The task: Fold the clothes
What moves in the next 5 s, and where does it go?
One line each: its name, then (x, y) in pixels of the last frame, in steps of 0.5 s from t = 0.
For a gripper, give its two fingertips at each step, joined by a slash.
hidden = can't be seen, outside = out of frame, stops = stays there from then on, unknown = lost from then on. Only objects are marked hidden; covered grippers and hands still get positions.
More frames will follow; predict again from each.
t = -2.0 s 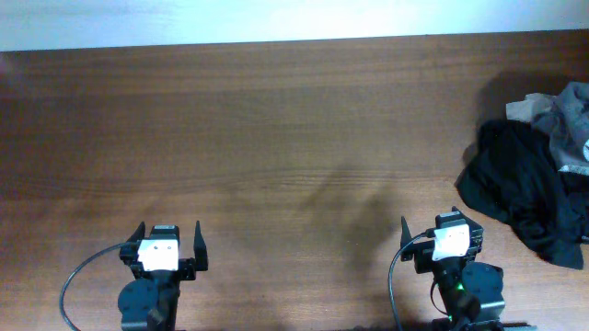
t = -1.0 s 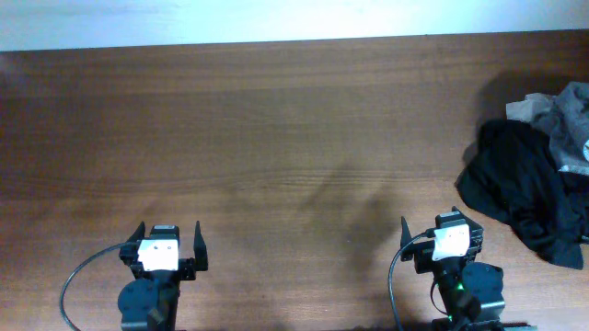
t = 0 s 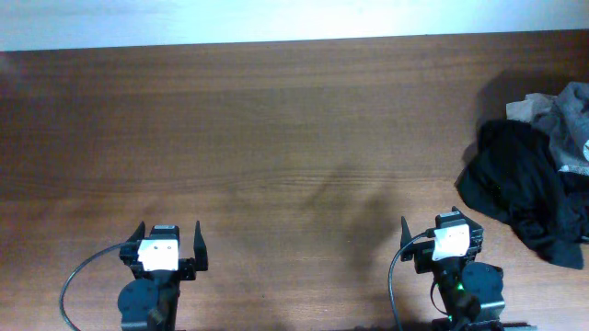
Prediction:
gray shorts: (571, 127) (571, 127) (571, 127) (571, 127) (571, 127) (571, 127) (571, 127) hidden (571, 127) (552, 127) (457, 125)
robot's right gripper: (405, 220)/(453, 210) (405, 220)/(453, 210) (405, 220)/(453, 210) (405, 220)/(453, 210) (392, 222)/(438, 205) (399, 213)/(446, 199) (387, 188)/(431, 182) (516, 107)/(561, 140) outside outside (545, 10)/(546, 10)

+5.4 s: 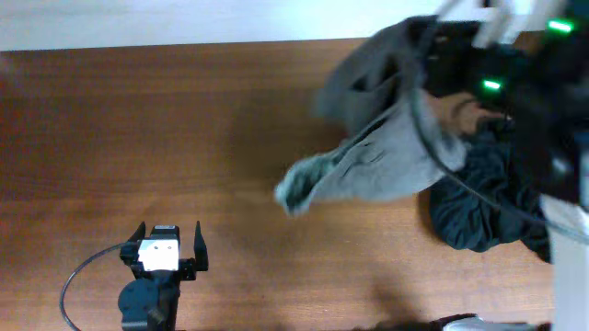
gray shorts: (382, 124) (361, 134) (335, 132) (295, 137) (289, 142) (340, 123) (390, 103) (388, 129) (360, 136) (354, 136) (354, 136)
robot's left gripper: (147, 224)/(198, 224) (147, 224)/(198, 224) (157, 215)/(207, 220) (163, 203)/(217, 218) (195, 207)/(242, 237) (202, 208)/(246, 238) (198, 204)/(243, 234) (196, 204)/(242, 233) (195, 207)/(240, 232) (194, 214)/(238, 234) (150, 182)/(200, 177)
robot's right gripper: (406, 29)/(406, 29) (326, 54)/(327, 54) (325, 51)/(325, 51) (249, 69)/(249, 68) (255, 71)/(255, 71) (266, 74)/(266, 74) outside (286, 61)/(286, 61) (283, 85)/(316, 82) (366, 123)/(406, 128) (365, 150)/(401, 153)

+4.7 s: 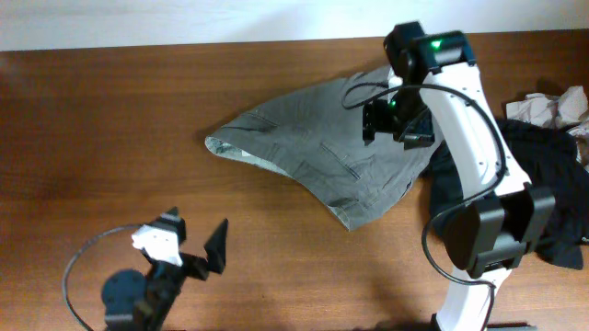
gray shorts: (354, 136) (354, 136) (354, 136) (354, 136) (329, 152) (267, 188) stops
robot's left gripper: (179, 209)/(225, 221) (146, 153)/(196, 144) (170, 156)/(198, 145) (157, 137)/(186, 125) (117, 101)/(154, 88) (96, 101)/(137, 87) (96, 117)/(142, 100) (139, 142)/(173, 128) (143, 146)/(177, 133) (144, 144)/(177, 131) (148, 143)/(182, 131)
robot's right gripper: (367, 143)/(404, 147) (362, 155)/(398, 157) (349, 188)/(383, 182) (353, 213)/(364, 210) (281, 234)/(281, 234) (211, 272)/(220, 255) (262, 184)/(293, 164) (336, 102)/(370, 98) (352, 132)/(382, 127) (378, 131)/(407, 136) (380, 138)/(389, 142)

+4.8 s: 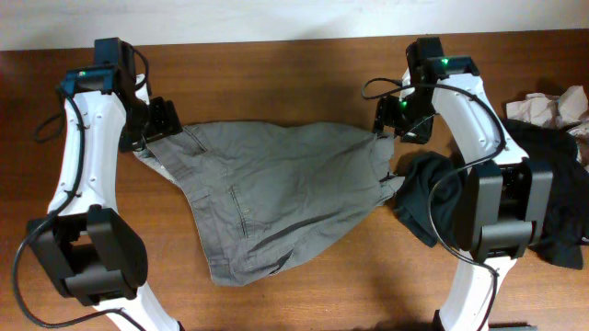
gray shorts: (267, 188) (269, 185) (307, 141) (315, 135) (315, 137) (315, 137) (315, 137) (315, 137) (313, 131) (296, 136) (284, 144)
robot's left gripper: (146, 144)/(179, 131) (149, 143)/(182, 131) (148, 142)/(182, 130) (149, 141)/(183, 129) (211, 143)/(236, 141) (274, 192)/(297, 203) (314, 217)/(335, 245) (314, 227)/(319, 237) (302, 204)/(302, 204) (222, 139)/(222, 139) (197, 135)/(197, 135)
robot's right gripper: (374, 131)/(401, 139) (376, 112)/(376, 112) (394, 35)/(394, 35) (391, 67)/(419, 64) (400, 95)/(434, 101) (446, 96)/(476, 112) (450, 97)/(480, 114) (450, 97)/(479, 114) (449, 100)/(479, 118) (422, 118)/(452, 126) (367, 176)/(394, 173)

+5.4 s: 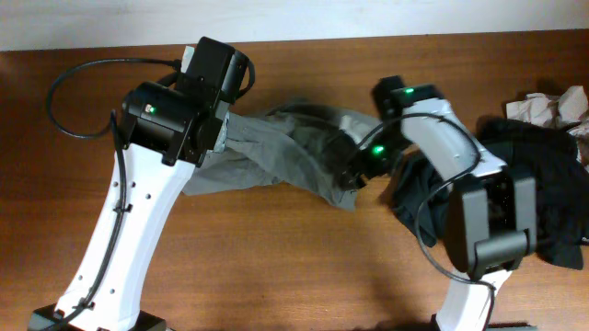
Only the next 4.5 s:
gray shorts: (274, 151) (268, 148) (263, 148) (262, 152) (262, 152) (264, 149) (282, 141) (296, 138) (259, 169) (249, 168)
robot's left gripper: (185, 123)/(185, 123) (170, 101)/(170, 101) (171, 97)/(171, 97) (172, 94)/(172, 94) (172, 94)/(172, 94) (172, 94)/(172, 94) (170, 91)/(170, 91) (140, 62)/(140, 62) (75, 112)/(75, 112) (120, 64)/(120, 64)
robot's right gripper: (340, 189)/(363, 176) (317, 205)/(337, 181) (300, 225)/(320, 197) (279, 244)/(296, 211) (286, 219)/(309, 195) (301, 207)/(307, 202) (335, 185)/(336, 184) (462, 117)/(463, 117) (449, 118)/(450, 118) (420, 114)/(421, 114)

